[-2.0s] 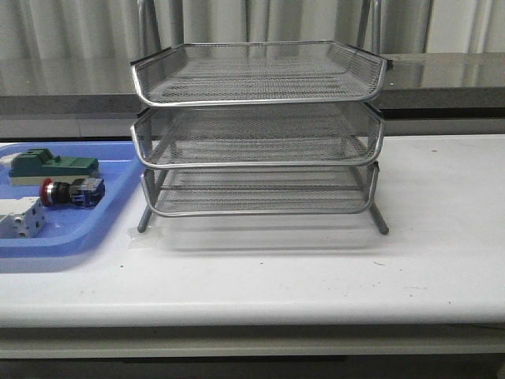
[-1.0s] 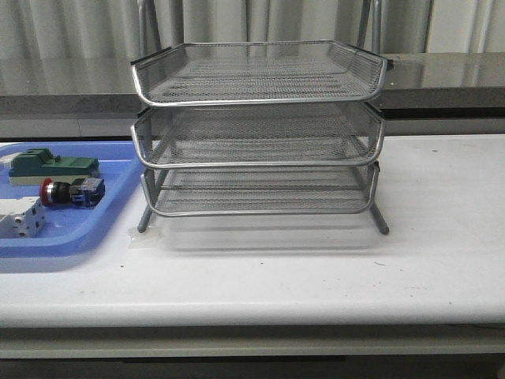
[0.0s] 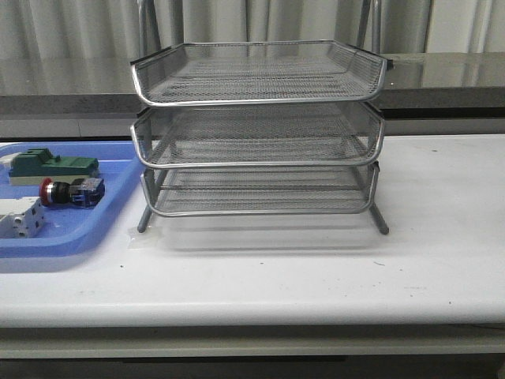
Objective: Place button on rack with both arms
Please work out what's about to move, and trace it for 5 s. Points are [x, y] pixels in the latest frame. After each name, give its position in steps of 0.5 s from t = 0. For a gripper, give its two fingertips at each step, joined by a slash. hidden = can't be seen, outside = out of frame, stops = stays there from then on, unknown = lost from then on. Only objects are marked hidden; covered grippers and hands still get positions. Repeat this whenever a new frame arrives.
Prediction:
silver mesh tray: [258, 134] [258, 134] [258, 134] [258, 134] [258, 134] [257, 134] [257, 141] [258, 155] [257, 166] stops
robot's right gripper: outside [493, 109]/outside [435, 120]/[464, 147] [384, 131]/[408, 156] [360, 134]/[380, 158] [346, 158]/[353, 167] [350, 169]/[356, 176] [384, 204]/[392, 213] [391, 207]/[411, 227] [422, 218]/[468, 247] outside

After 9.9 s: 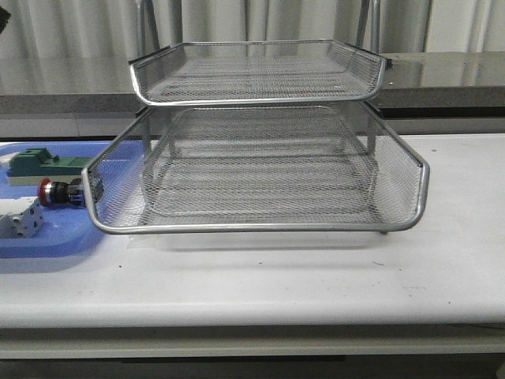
red push button switch: [72, 193] [72, 193] [72, 193] [72, 193] [72, 193] [72, 193] [72, 193] [69, 192] [54, 165] [24, 78] hidden
robot's left gripper: outside [39, 82]/[62, 97] [62, 147]/[74, 164] [65, 171]/[73, 189] [68, 168]/[74, 188] [71, 165]/[77, 186] [80, 189]/[86, 210] [77, 193]/[79, 204] [65, 165]/[66, 175] [33, 72]/[33, 82] outside

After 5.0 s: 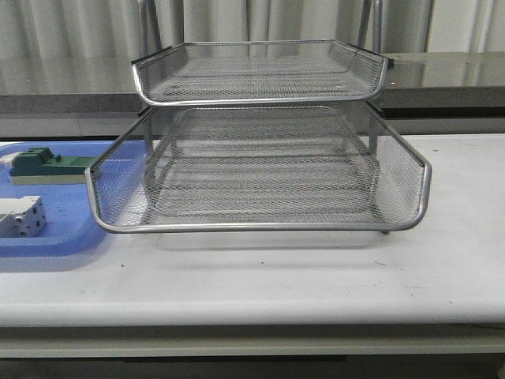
red push button switch: hidden [164, 39] [208, 112] [243, 170] stops
robot's left gripper: outside [187, 39]/[184, 51] [254, 138]/[253, 154] [259, 141]/[258, 169] [240, 84]/[246, 106] outside outside outside outside outside outside

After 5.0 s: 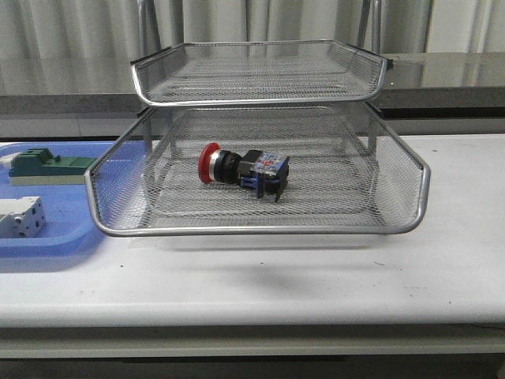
red push button switch: [243, 170] [243, 170] [243, 170] [243, 170] [243, 170] [248, 141] [249, 127] stops
silver mesh tray: [257, 170] [257, 170] [257, 170] [257, 170] [257, 170] [258, 144] [258, 132] stops
robot's right gripper: outside outside [486, 187]/[486, 187] [311, 292]/[311, 292] [279, 284]/[279, 284] [314, 213]/[314, 213] [304, 168]/[304, 168] [371, 95]/[371, 95] outside outside outside

